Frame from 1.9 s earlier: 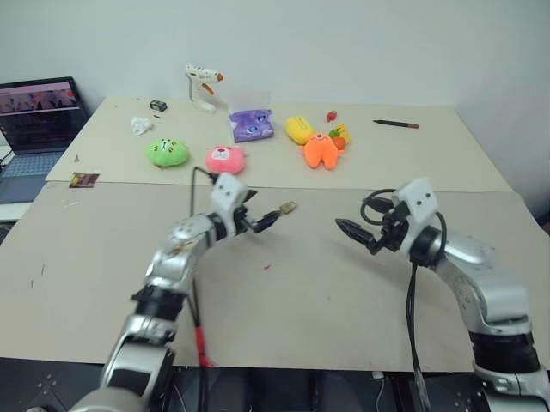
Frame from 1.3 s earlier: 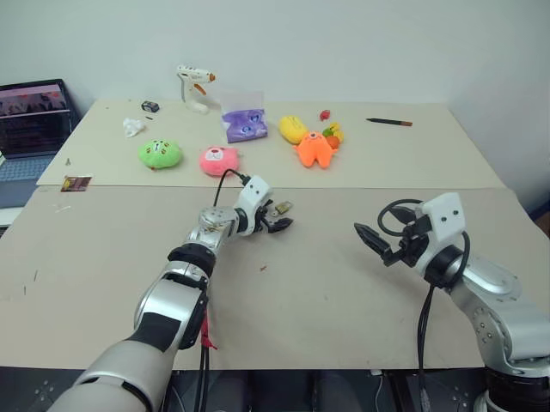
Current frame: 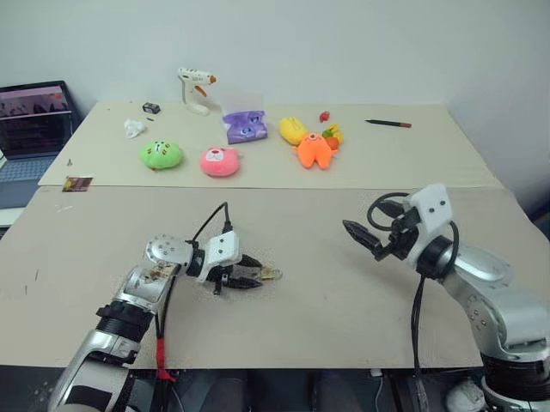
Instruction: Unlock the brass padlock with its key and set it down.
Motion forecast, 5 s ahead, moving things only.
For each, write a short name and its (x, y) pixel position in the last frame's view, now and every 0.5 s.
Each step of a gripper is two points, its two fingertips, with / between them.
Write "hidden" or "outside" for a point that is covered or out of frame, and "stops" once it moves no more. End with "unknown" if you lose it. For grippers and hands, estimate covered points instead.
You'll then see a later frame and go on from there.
brass padlock: (270, 274) (265, 272) (265, 272) (265, 272) (265, 272) (266, 269) (295, 233) (307, 231) (305, 221) (303, 223) (301, 224)
small silver key: (256, 275) (252, 273) (252, 273) (252, 273) (252, 273) (252, 269) (280, 232) (291, 229) (289, 219) (286, 220) (284, 222)
left gripper: (262, 266)/(262, 284) (251, 212)/(259, 245) (193, 233)/(208, 262) (191, 233)/(209, 262) (189, 227)/(208, 257) (189, 218)/(208, 248) (249, 226)/(265, 237) (268, 216)/(277, 219) (278, 216)/(286, 220) stops
right gripper: (374, 203)/(342, 221) (323, 235)/(307, 266) (282, 257)/(275, 290) (270, 252)/(262, 284) (263, 254)/(254, 287) (260, 261)/(257, 274) (289, 226)/(286, 240) (301, 222)/(297, 239) (298, 212)/(293, 229) (296, 213)/(291, 230) (294, 214)/(288, 232)

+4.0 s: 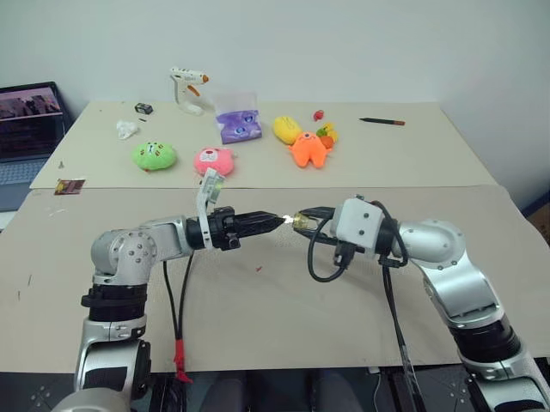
brass padlock: (305, 221) (303, 223) (301, 224) (300, 220) (302, 209) stops
left gripper: (278, 216)/(286, 220) (280, 217)/(285, 220) (282, 218)/(285, 220) (281, 214)/(283, 217) (297, 203)/(304, 207) (294, 199)/(301, 202) (288, 203)/(294, 207) (290, 204)/(296, 207) (293, 204)/(299, 207) stops
right gripper: (298, 212)/(293, 229) (296, 213)/(291, 230) (294, 214)/(288, 232) (293, 209)/(287, 228) (295, 197)/(290, 217) (290, 197)/(284, 215) (293, 198)/(288, 217) (293, 197)/(288, 216) (290, 196)/(285, 215) (289, 195)/(284, 215) (293, 191)/(284, 219)

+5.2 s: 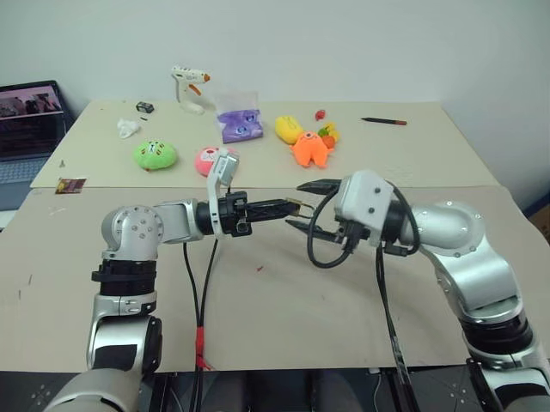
brass padlock: (298, 208) (294, 206) (292, 201) (293, 203) (295, 205) (296, 206) (297, 204) (296, 198) (299, 197) (285, 210) (275, 243)
left gripper: (297, 204)/(301, 206) (291, 202)/(296, 203) (290, 197)/(295, 198) (291, 200)/(296, 202) (293, 201)/(298, 203) (295, 202)/(300, 204) (296, 199)/(300, 200) (295, 192)/(299, 194) (298, 191)/(302, 192) (284, 205)/(288, 206) (276, 236)/(280, 238)
right gripper: (297, 188)/(284, 221) (319, 217)/(316, 220) (304, 204)/(302, 209) (302, 210)/(298, 214) (302, 208)/(299, 211) (303, 205)/(300, 208) (300, 208)/(297, 211) (296, 215)/(293, 219) (294, 225)/(292, 228) (311, 231)/(304, 244) (316, 213)/(302, 245)

